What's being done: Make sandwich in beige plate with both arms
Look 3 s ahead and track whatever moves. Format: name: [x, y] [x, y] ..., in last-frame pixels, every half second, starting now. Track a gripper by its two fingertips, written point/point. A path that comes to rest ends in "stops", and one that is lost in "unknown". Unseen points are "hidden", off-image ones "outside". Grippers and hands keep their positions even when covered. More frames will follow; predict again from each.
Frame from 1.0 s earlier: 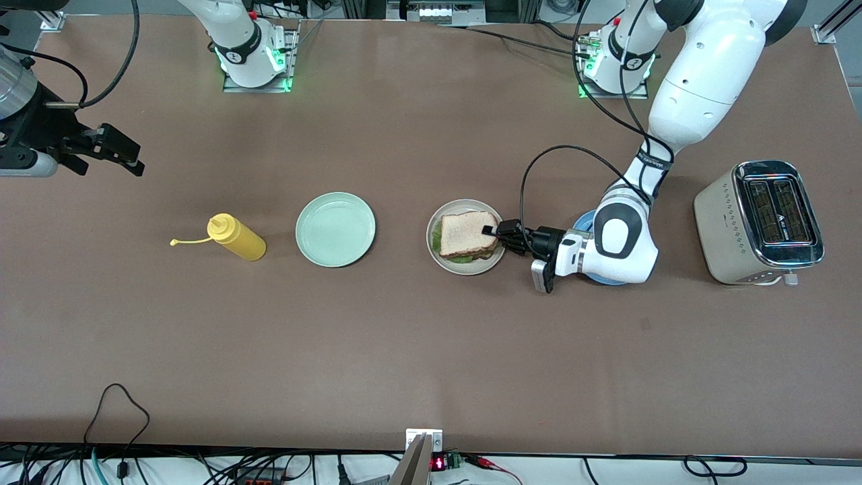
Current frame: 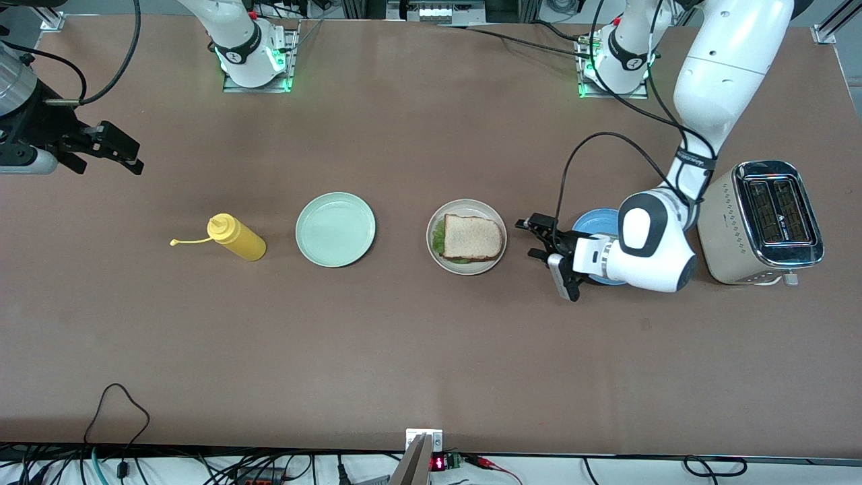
robot's left gripper: [517, 224]/[528, 250] [553, 227]/[570, 256] [615, 217]/[645, 247] [669, 198]/[711, 226] [719, 191]/[774, 200] [727, 165]/[782, 165] [721, 153]/[776, 156]

